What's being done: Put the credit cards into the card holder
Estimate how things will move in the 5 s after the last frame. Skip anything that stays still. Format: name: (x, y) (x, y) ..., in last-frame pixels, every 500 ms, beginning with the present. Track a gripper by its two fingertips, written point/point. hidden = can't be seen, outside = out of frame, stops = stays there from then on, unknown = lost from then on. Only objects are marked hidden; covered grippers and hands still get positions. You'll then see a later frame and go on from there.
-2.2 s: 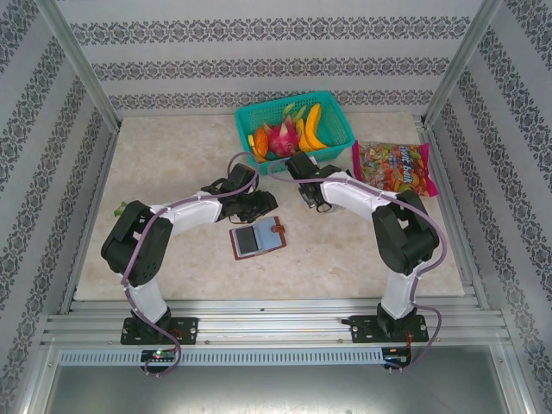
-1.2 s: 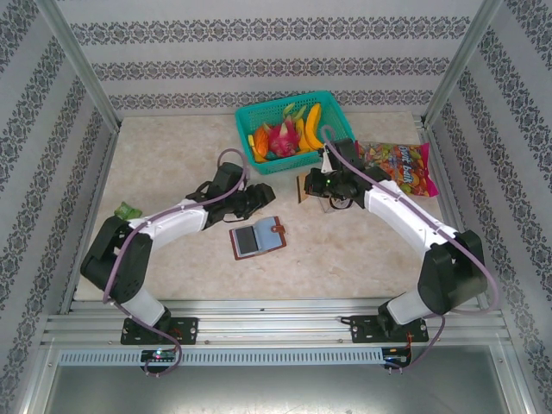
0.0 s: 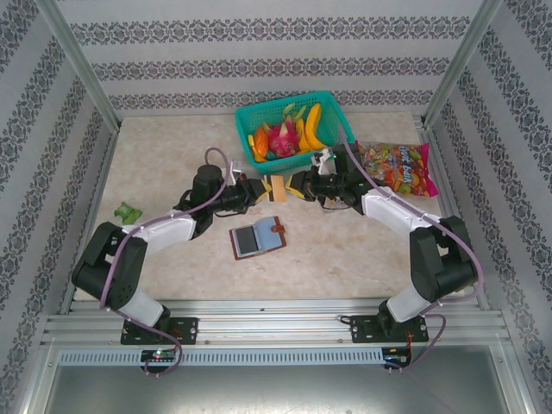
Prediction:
brown leather card holder: (258, 238) (258, 238) (262, 237) (266, 235) (268, 234) (268, 234) (268, 234) (269, 233) stops
orange credit card with black stripe: (276, 188) (248, 229) (253, 233) (256, 233) (258, 231) (259, 230) (261, 230) (264, 229) (267, 229) stops
robot's left gripper: (270, 188)/(270, 188) (244, 228)/(245, 228) (248, 235)/(248, 235) (254, 232)/(254, 231) (258, 231)/(258, 231) (261, 231)/(262, 230) (264, 231)/(265, 230) (257, 234)/(257, 234) (263, 230)/(263, 230) stops
robot's right gripper: (287, 185)/(289, 188) (264, 225)/(267, 225) (274, 234)/(277, 234) (281, 232)/(283, 232) (282, 230)/(284, 230) (282, 229)/(285, 230) (282, 229)/(285, 230) (282, 229)/(285, 230) (284, 227)/(287, 228) (284, 227)/(287, 228) (288, 226)/(293, 227)

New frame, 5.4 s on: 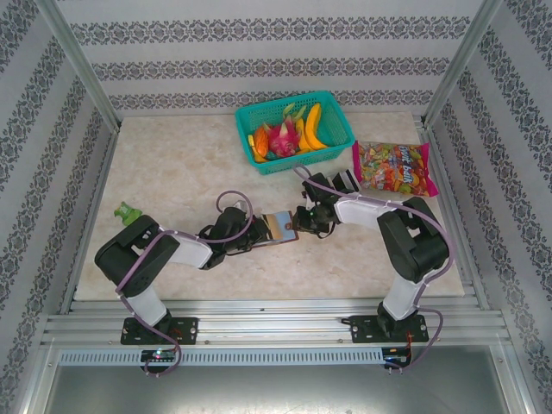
orange credit card with black stripe: (272, 227) (277, 227) (277, 228) (278, 229) (280, 227) (279, 227) hidden hidden hidden hidden (281, 213)
robot's left gripper: (267, 227)/(268, 227) (272, 228)/(274, 226) (266, 231)/(271, 228) (267, 232)/(267, 232) (269, 228)/(271, 226) (241, 225)/(250, 219) (239, 237)/(250, 230) (240, 237)/(248, 232) (239, 238)/(245, 235) (239, 237)/(244, 235) (254, 209)/(262, 205)
robot's right gripper: (296, 228)/(301, 229) (295, 227)/(298, 228) (293, 227)/(297, 228) (293, 227)/(296, 228) (292, 227)/(297, 228) (278, 219)/(288, 217) (268, 236)/(279, 231) (271, 234)/(283, 227) (272, 232)/(285, 224) (279, 222)/(288, 217) (295, 228)/(296, 228)

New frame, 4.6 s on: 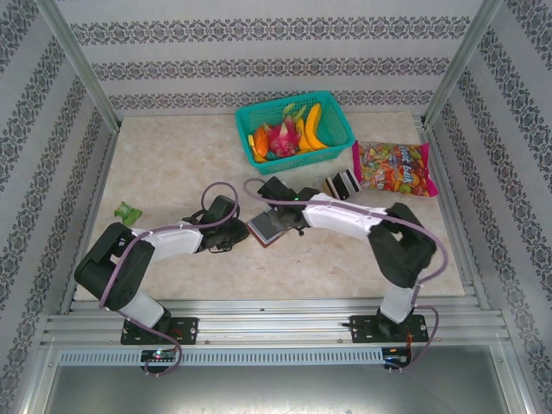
brown leather card holder: (273, 223) (273, 222) (273, 219) (273, 217) (272, 221) (267, 228) (265, 232) (264, 232) (264, 232) (267, 229) (269, 229)
orange credit card with black stripe: hidden (281, 213) (279, 208) (275, 206) (276, 211) (274, 222) (273, 229) (272, 228) (271, 228) (273, 227) hidden
robot's left gripper: (239, 237)/(245, 233) (256, 208)/(265, 205) (256, 216)/(262, 215) (255, 217)/(261, 216) (237, 224)/(249, 220) (224, 233)/(238, 225) (230, 238)/(245, 228) (232, 240)/(247, 230) (239, 237)/(249, 229) (243, 231)/(249, 226) (264, 221)/(271, 216)
robot's right gripper: (280, 219)/(291, 215) (293, 229)/(294, 229) (289, 227)/(289, 227) (291, 218)/(294, 218) (277, 230)/(283, 231) (252, 237)/(259, 238) (274, 211)/(289, 208) (279, 222)/(293, 217) (289, 221)/(291, 221) (292, 222)/(293, 222) (286, 225)/(287, 225)

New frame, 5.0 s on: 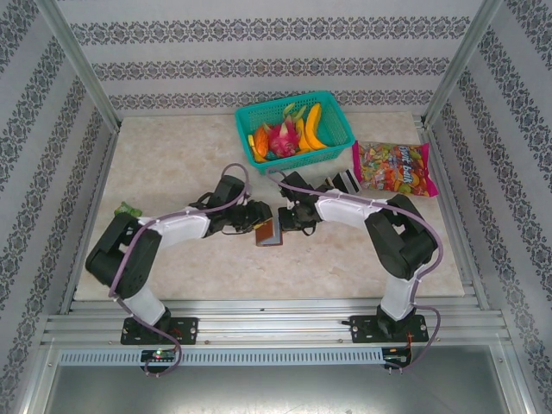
robot's left gripper: (265, 221)/(272, 216) (272, 226)/(279, 221) (253, 220)/(263, 214) (249, 231)/(260, 227) (252, 232)/(263, 229) (252, 232)/(263, 229) (252, 232)/(263, 229) (252, 232)/(264, 230) (256, 232)/(265, 230) stops
robot's right gripper: (286, 225)/(287, 225) (288, 223)/(292, 224) (286, 213)/(295, 216) (293, 219)/(299, 222) (290, 226)/(293, 227) (282, 224)/(284, 225) (277, 224)/(279, 225) (276, 226)/(278, 227) (273, 225)/(275, 226) stops

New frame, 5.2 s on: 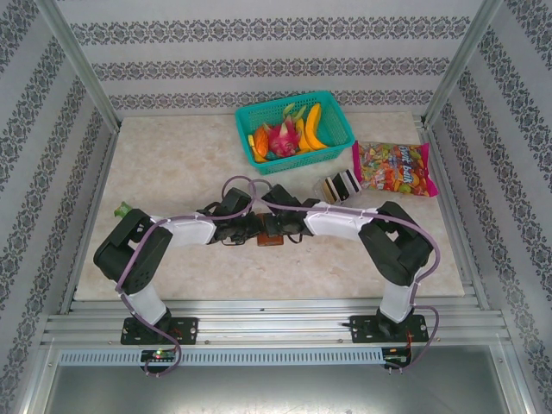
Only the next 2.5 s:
robot's left gripper: (258, 232)/(262, 230) (259, 234)/(267, 231) (175, 199)/(206, 190) (152, 206)/(182, 203) (157, 200)/(186, 198) (158, 198)/(187, 196)
robot's right gripper: (273, 229)/(273, 229) (283, 215)/(292, 214) (378, 201)/(409, 207) (372, 187)/(401, 190) (362, 190)/(390, 193) (362, 188)/(392, 191)

